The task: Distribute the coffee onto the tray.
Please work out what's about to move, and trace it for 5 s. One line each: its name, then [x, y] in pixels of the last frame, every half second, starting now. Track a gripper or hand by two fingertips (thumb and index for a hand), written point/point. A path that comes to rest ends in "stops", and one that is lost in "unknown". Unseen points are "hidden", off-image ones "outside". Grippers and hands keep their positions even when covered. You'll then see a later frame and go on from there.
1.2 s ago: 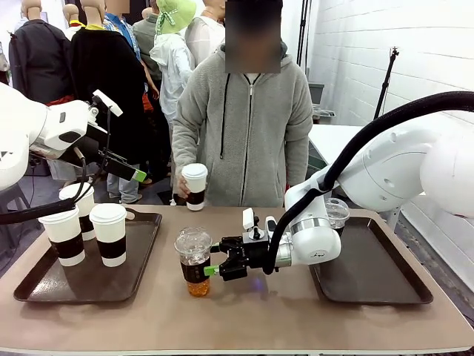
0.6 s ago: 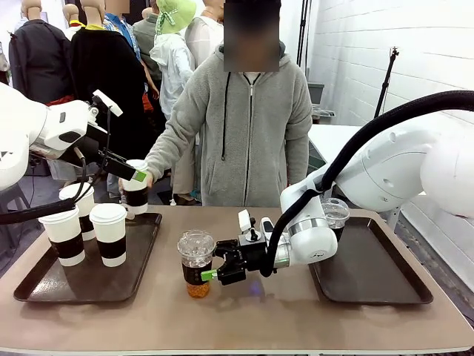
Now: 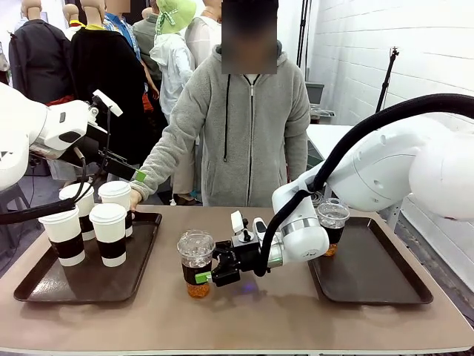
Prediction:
clear plastic cup of coffee: [197, 263] [197, 263] [196, 263] [201, 258] [236, 249] [276, 249] [282, 252] [289, 252] [315, 247] [337, 246] [342, 253]
hand on the left: [132, 209]/[118, 208] [169, 201]/[155, 201] [205, 192]/[192, 194] [224, 185]/[221, 190] [228, 184]/[225, 188] [222, 189]/[218, 193] [204, 198]/[199, 202] [191, 202]/[186, 206] [189, 198]/[187, 202] outside outside
hand on the right: outside outside outside outside outside [290, 207]/[295, 212] [284, 207]/[288, 213] [278, 208]/[283, 213] outside outside outside
robot's right gripper: [196, 258]/[197, 278] [193, 259]/[194, 278] [191, 262]/[192, 278] [192, 258]/[194, 274] [224, 244]/[229, 261] [269, 248]/[276, 265] [272, 251]/[279, 268] [274, 252]/[281, 268] [307, 244]/[311, 259] [335, 243]/[336, 256] [336, 254]/[338, 271]

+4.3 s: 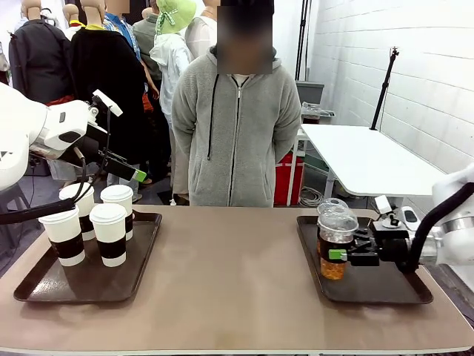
clear plastic cup of coffee: [335, 243] [340, 250] [345, 257] [347, 259] stops
robot's right gripper: [327, 241]/[328, 254] [336, 250]/[338, 266] [338, 255]/[340, 274] [338, 255]/[340, 272] [338, 255]/[339, 271] [337, 254]/[339, 270] [339, 253]/[340, 271] [341, 253]/[342, 269] [351, 255]/[352, 271] [364, 261]/[365, 277] [375, 262]/[375, 278]

